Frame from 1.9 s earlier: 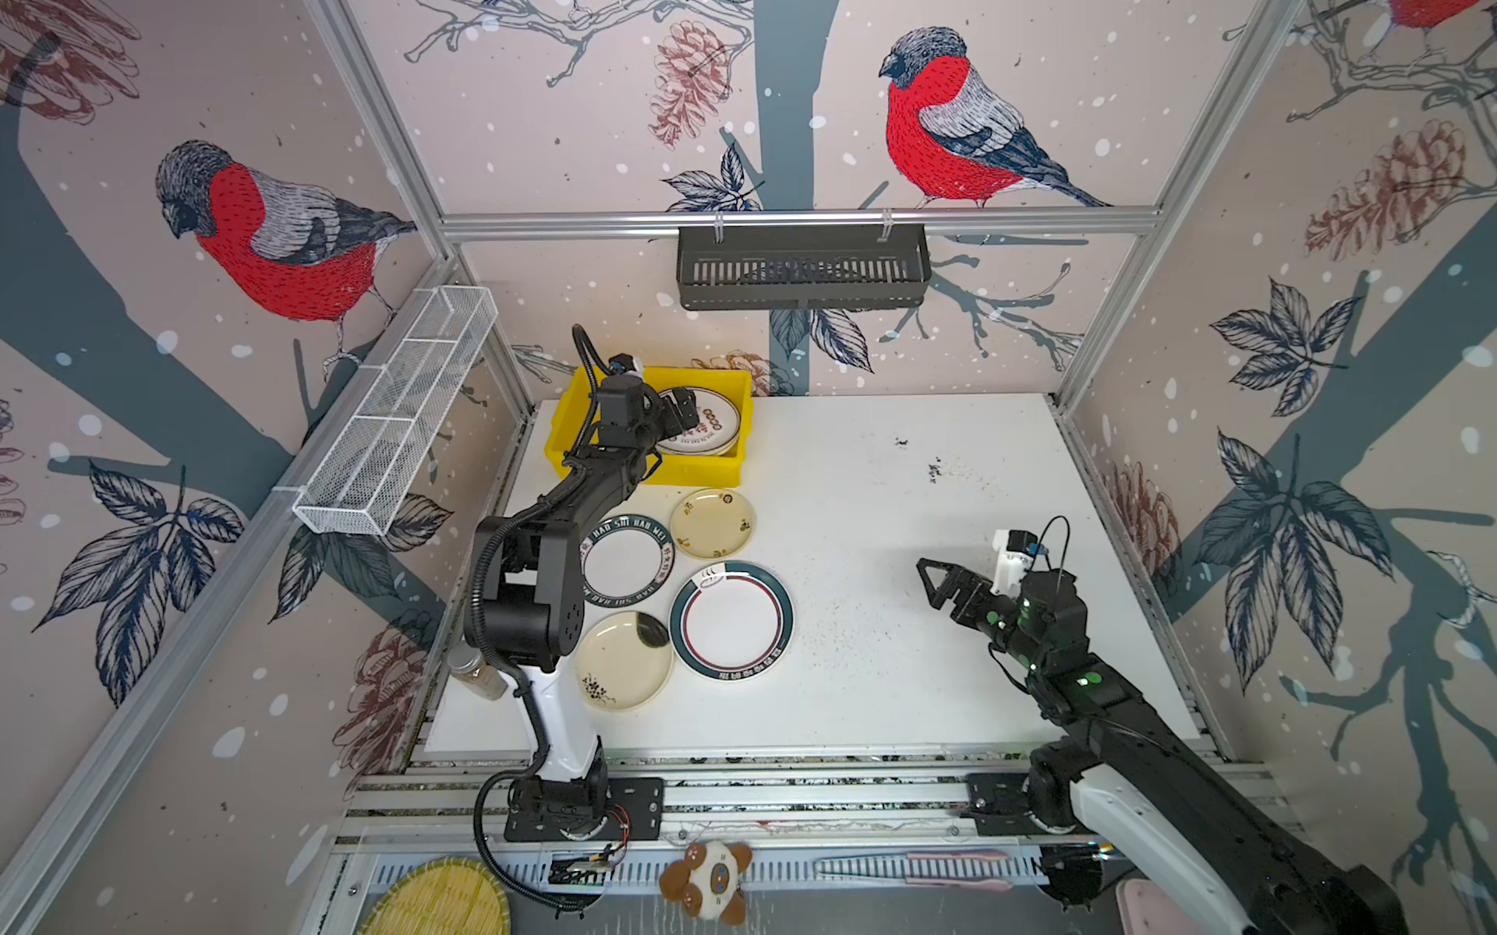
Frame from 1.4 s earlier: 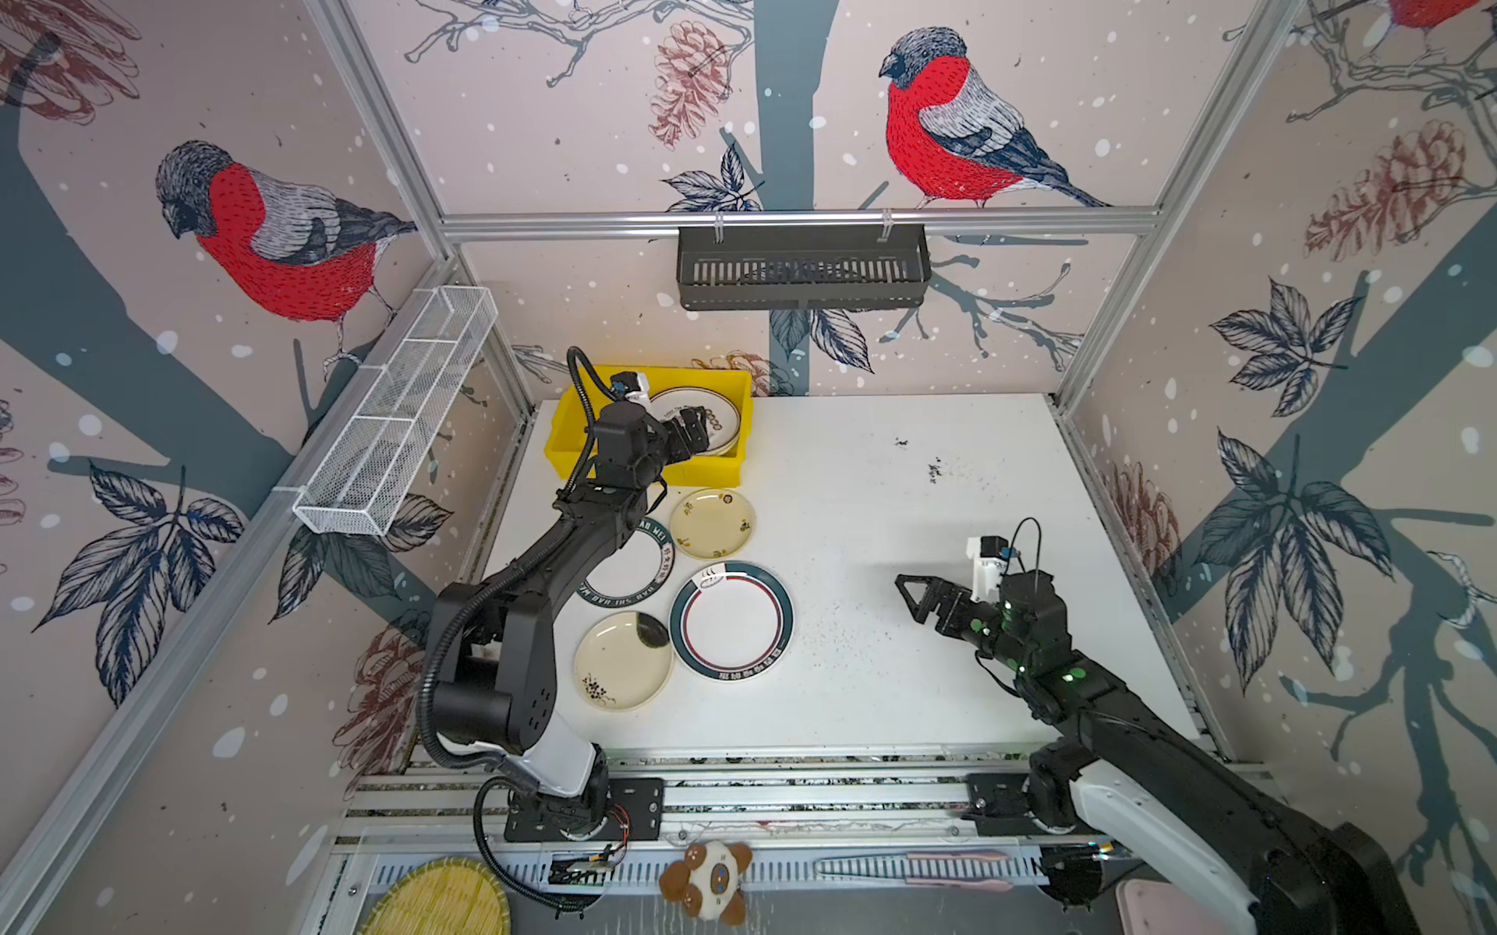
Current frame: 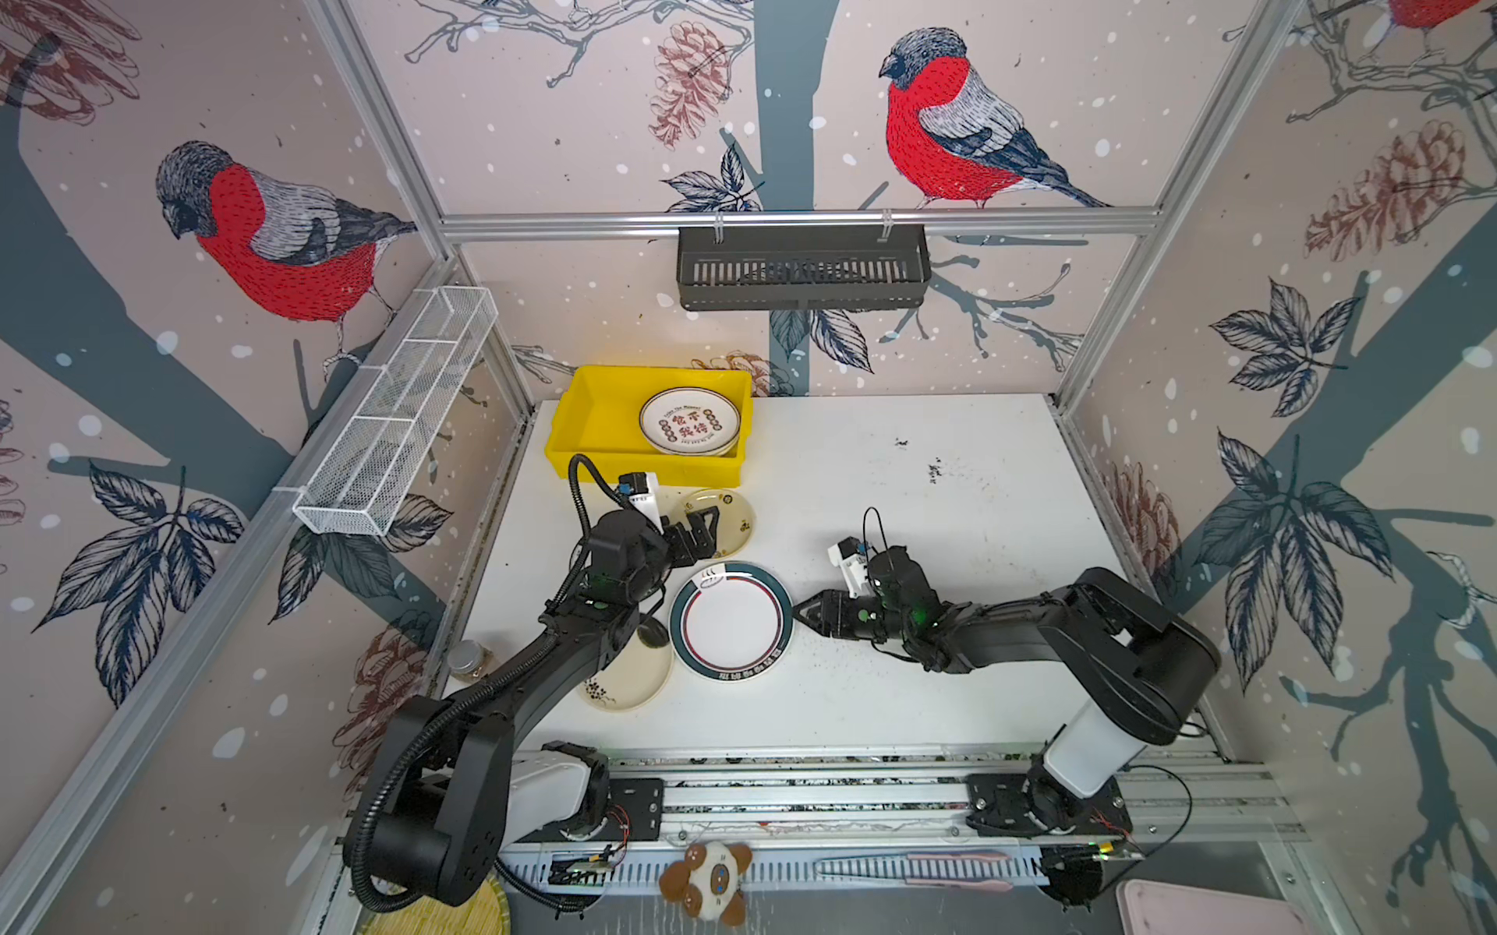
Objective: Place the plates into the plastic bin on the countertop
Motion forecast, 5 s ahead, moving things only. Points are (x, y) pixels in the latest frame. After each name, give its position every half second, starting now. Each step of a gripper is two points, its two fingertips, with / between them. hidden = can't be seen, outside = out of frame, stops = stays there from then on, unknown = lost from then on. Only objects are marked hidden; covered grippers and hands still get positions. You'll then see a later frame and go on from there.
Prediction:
large plate with green and red rim: (732, 619) (732, 619) (731, 620) (736, 619) (753, 608) (771, 581) (790, 559) (806, 546) (817, 540) (823, 530) (814, 507)
robot's left gripper: (668, 518)/(715, 510) (671, 519)/(717, 512) (675, 519)/(721, 511) (680, 522)/(725, 514) (688, 518)/(733, 511) (688, 514)/(733, 509) (705, 521)/(743, 517) (757, 530)/(785, 528) (774, 528)/(788, 526) (785, 515)/(788, 515) (780, 482)/(783, 482)
robot's right gripper: (792, 609)/(805, 611) (782, 613)/(792, 615) (775, 612)/(782, 613) (782, 610)/(783, 610) (804, 599)/(805, 600) (822, 576)/(823, 576) (844, 556)/(845, 557) (857, 552)/(859, 552) (865, 548)/(866, 548) (873, 545)/(875, 547) (873, 517)/(907, 529)

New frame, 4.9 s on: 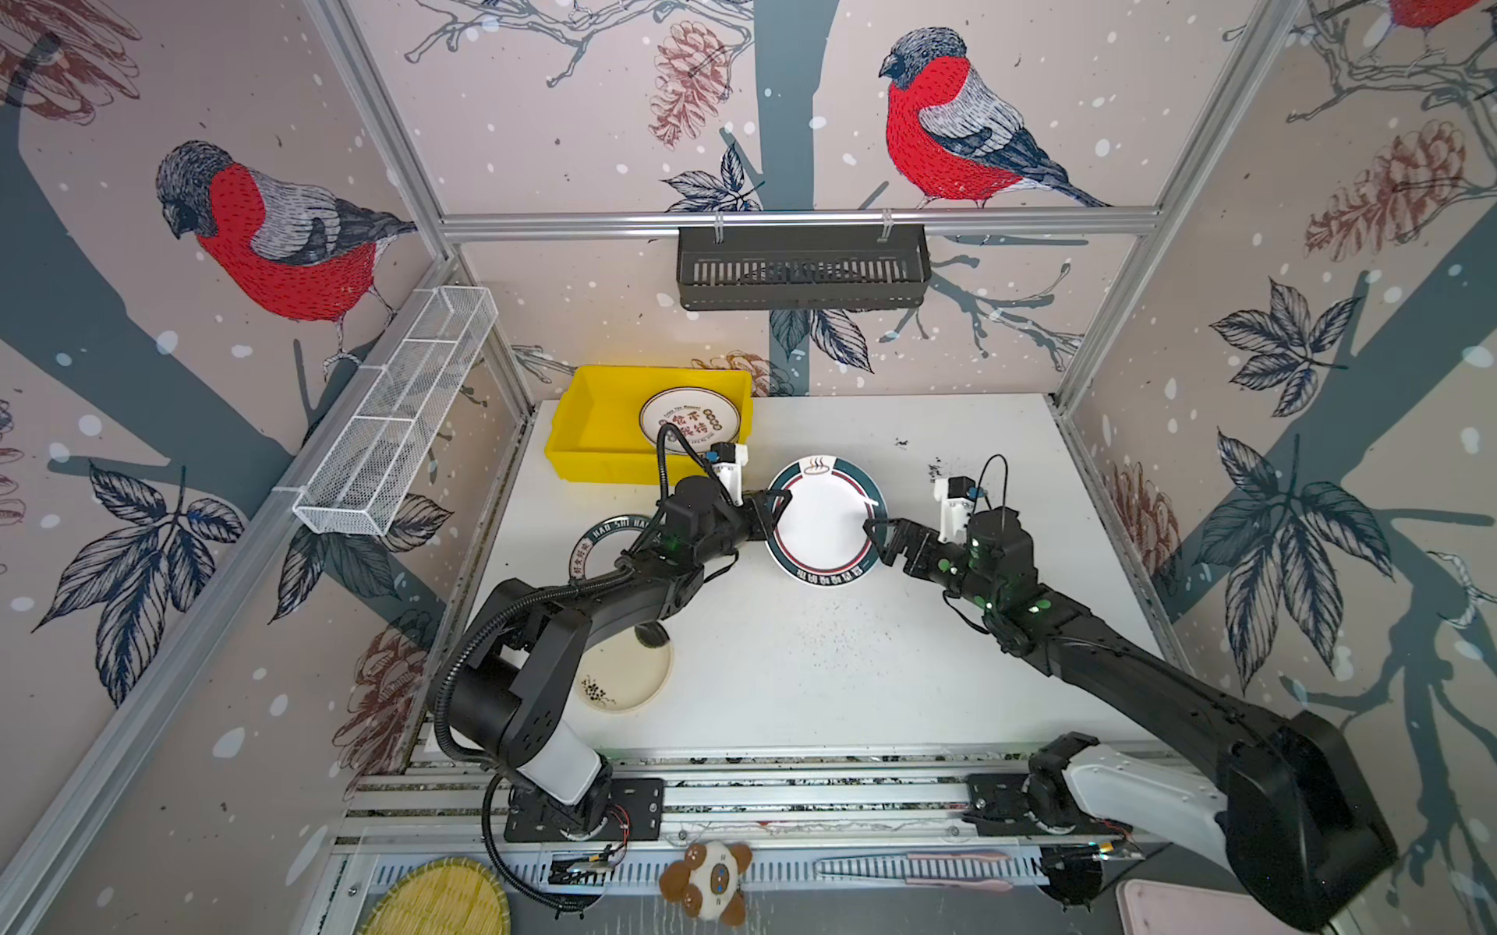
large plate with green and red rim: (826, 519) (741, 432) (697, 410) (687, 406) (689, 409) stops
robot's left gripper: (786, 493)/(789, 493) (702, 419)/(705, 418) (658, 395)/(660, 393) (656, 398)/(659, 396) (652, 407)/(672, 394) (639, 403)/(678, 385) (629, 400)/(673, 385) (631, 408)/(679, 394) (638, 468)/(690, 457) (642, 503)/(691, 490) (641, 512)/(689, 499)
robot's right gripper: (868, 523)/(901, 535) (912, 497)/(948, 513) (926, 495)/(961, 514) (924, 501)/(958, 520) (923, 498)/(957, 517) (922, 500)/(955, 520) (921, 502)/(955, 522) (899, 517)/(932, 535) (823, 515)/(851, 525) (762, 516)/(779, 519) (747, 522)/(760, 524)

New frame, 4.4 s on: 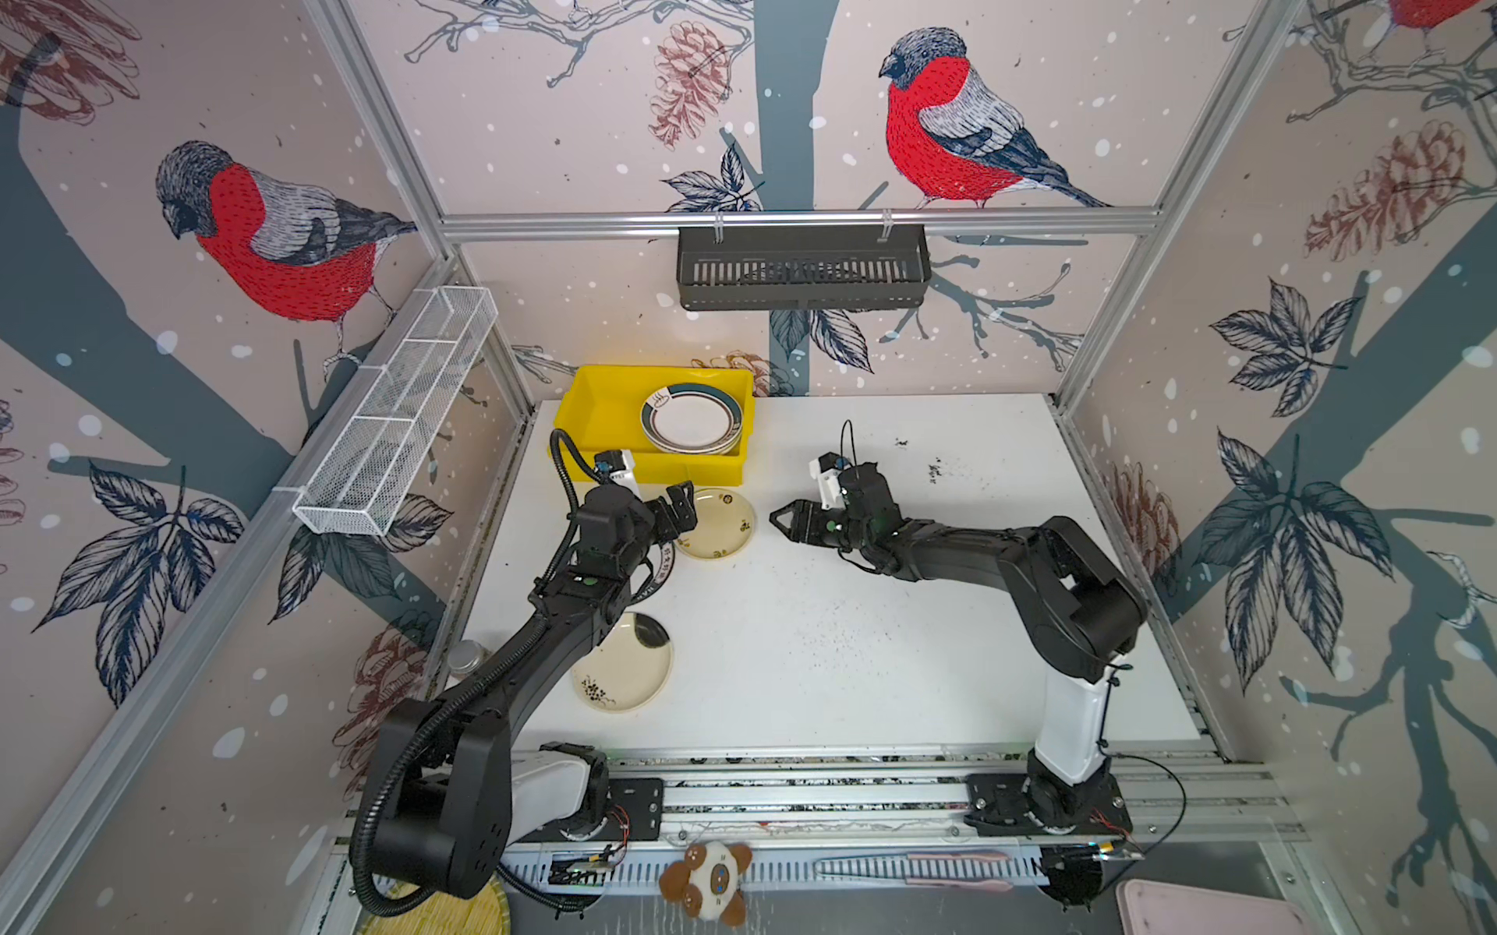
small cream plate: (711, 521) (713, 523) (720, 525) (735, 529) (771, 514) (798, 498) (809, 491) (813, 493) (801, 462) (745, 416) (696, 397)
robot's left gripper: (640, 498)/(689, 484) (641, 511)/(689, 498) (641, 513)/(689, 500) (641, 515)/(690, 502) (657, 513)/(703, 502) (721, 500)/(752, 494) (759, 494)/(778, 490) (775, 487)/(777, 487) (777, 462)/(779, 462) (693, 409)/(696, 408) (655, 397)/(658, 396)
robot's right gripper: (773, 514)/(792, 518) (748, 519)/(762, 522) (742, 519)/(751, 521) (763, 517)/(765, 518) (818, 506)/(819, 507) (841, 493)/(843, 494) (849, 491)/(850, 491) (847, 490)/(852, 492) (833, 478)/(866, 490) (859, 473)/(897, 483) (870, 495)/(909, 508)

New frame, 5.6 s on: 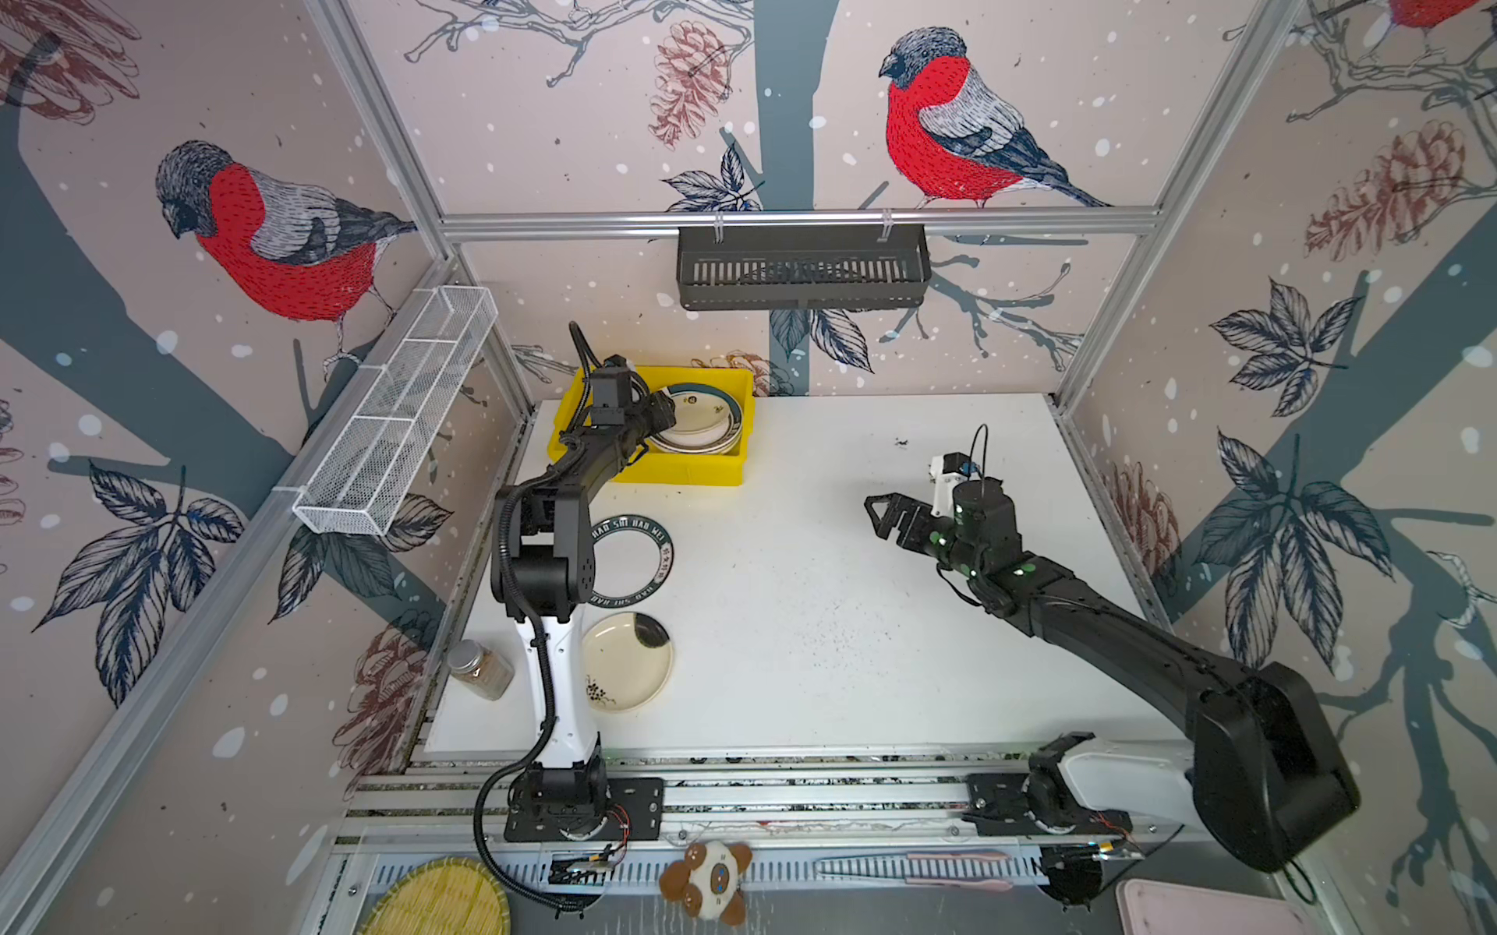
white plate with lettered green rim: (625, 559) (625, 559) (625, 559) (625, 559) (625, 559) (625, 559) (625, 559) (626, 555) (628, 551) (636, 545) (648, 538)
robot's left gripper: (650, 412)/(673, 402) (631, 411)/(675, 395) (599, 451)/(650, 432) (571, 508)/(624, 482) (567, 562)/(608, 532) (577, 608)/(607, 579) (583, 604)/(605, 582) (590, 606)/(607, 589) (593, 596)/(604, 585) (595, 586)/(602, 579) (604, 563)/(606, 561)
robot's right gripper: (869, 500)/(907, 514) (868, 504)/(906, 517) (853, 518)/(891, 527) stops

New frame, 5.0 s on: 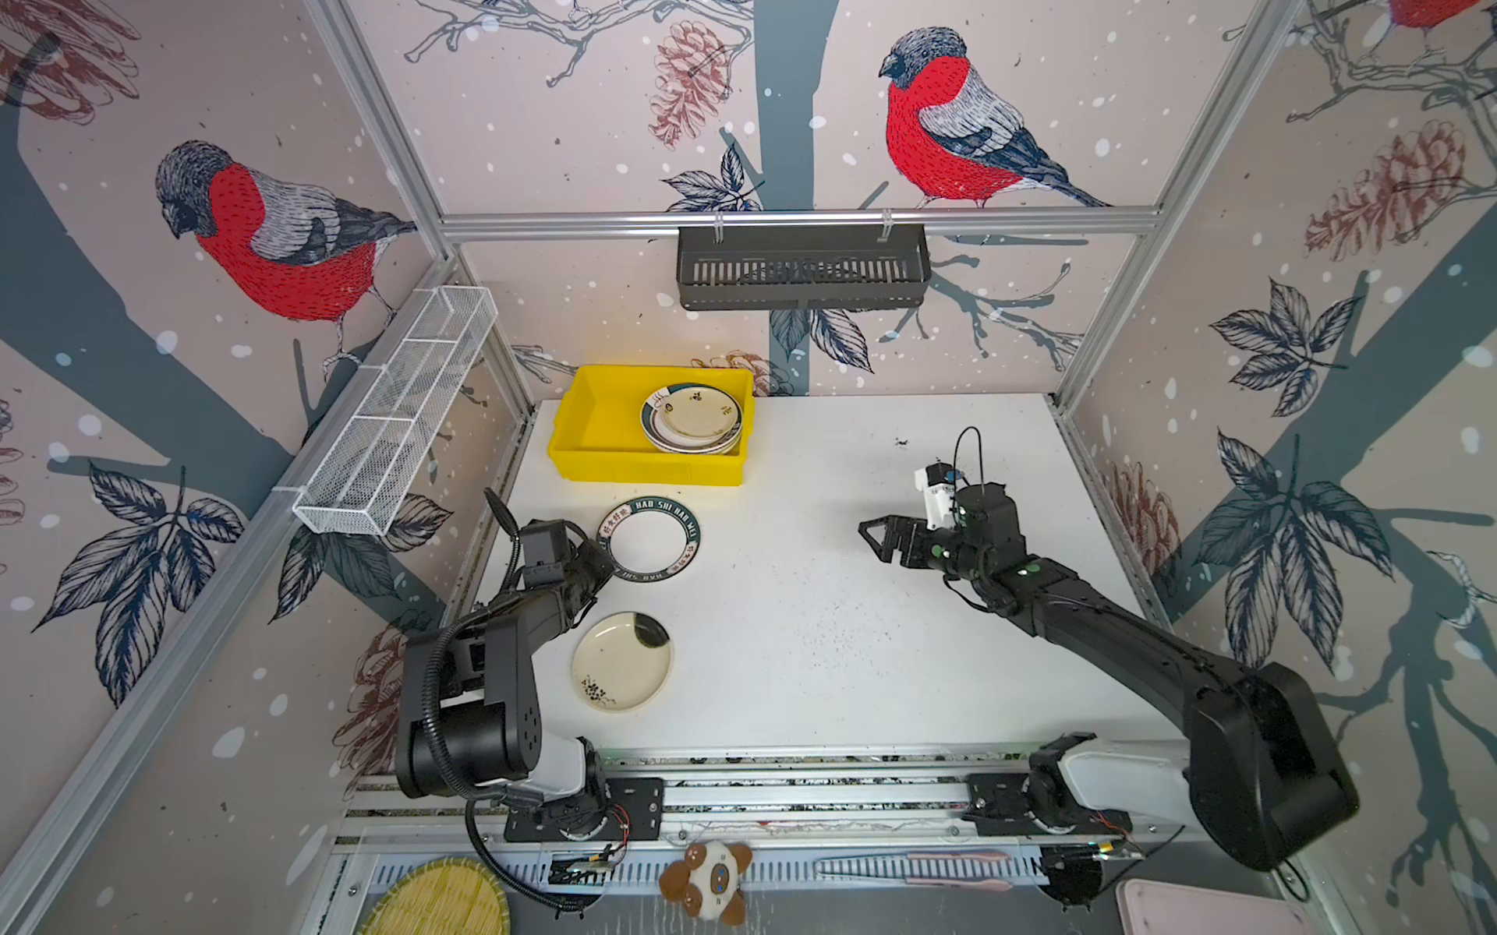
white plate with lettered green rim: (648, 538) (688, 526) (734, 517) (758, 505) (756, 504) (750, 501) (738, 466) (719, 432) (710, 424) stops
robot's left gripper: (604, 563)/(606, 561) (638, 540)/(639, 539) (684, 529)/(685, 528) (710, 515)/(711, 514) (708, 518)/(709, 517) (688, 517)/(722, 495) (650, 522)/(686, 499) (639, 535)/(678, 513) stops
robot's right gripper: (862, 525)/(897, 529) (829, 530)/(858, 533) (801, 521)/(818, 524) (792, 516)/(802, 519) (792, 509)/(794, 510) (788, 508)/(789, 508) (774, 474)/(775, 474) (751, 433)/(752, 434) (741, 425)/(742, 425) (740, 412)/(743, 415) (733, 409)/(753, 422)

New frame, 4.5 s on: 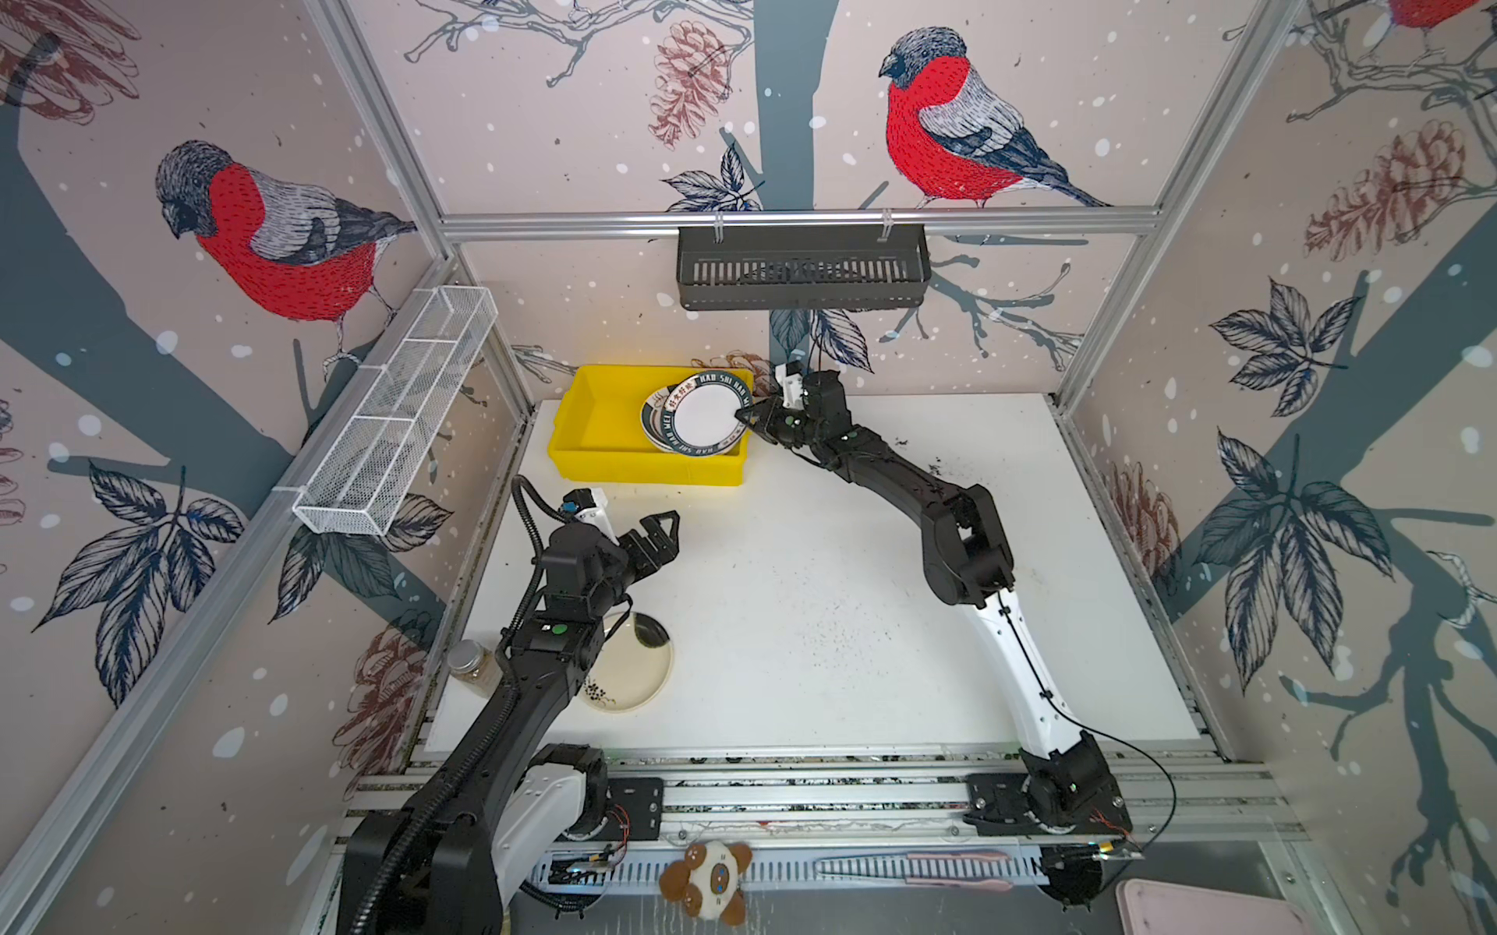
cream plate with dark patch: (622, 659) (622, 659) (622, 659) (622, 659) (622, 659) (622, 659) (622, 659) (627, 653) (639, 639) (663, 614) (669, 610)
robot's left gripper: (634, 537)/(675, 515) (630, 535)/(672, 512) (620, 529)/(666, 506) (598, 537)/(650, 512) (586, 550)/(640, 524) (592, 613)/(645, 583) (615, 632)/(663, 600) (642, 632)/(688, 603) (665, 621)/(711, 597) (704, 610)/(750, 591) (673, 576)/(723, 555)
robot's right gripper: (740, 412)/(743, 415) (733, 409)/(753, 422) (743, 402)/(772, 416) (768, 401)/(810, 409) (805, 444)/(849, 449) (821, 503)/(860, 505) (824, 504)/(863, 505) (824, 507)/(863, 508) (831, 509)/(871, 511) (839, 510)/(878, 512) (842, 518)/(882, 521)

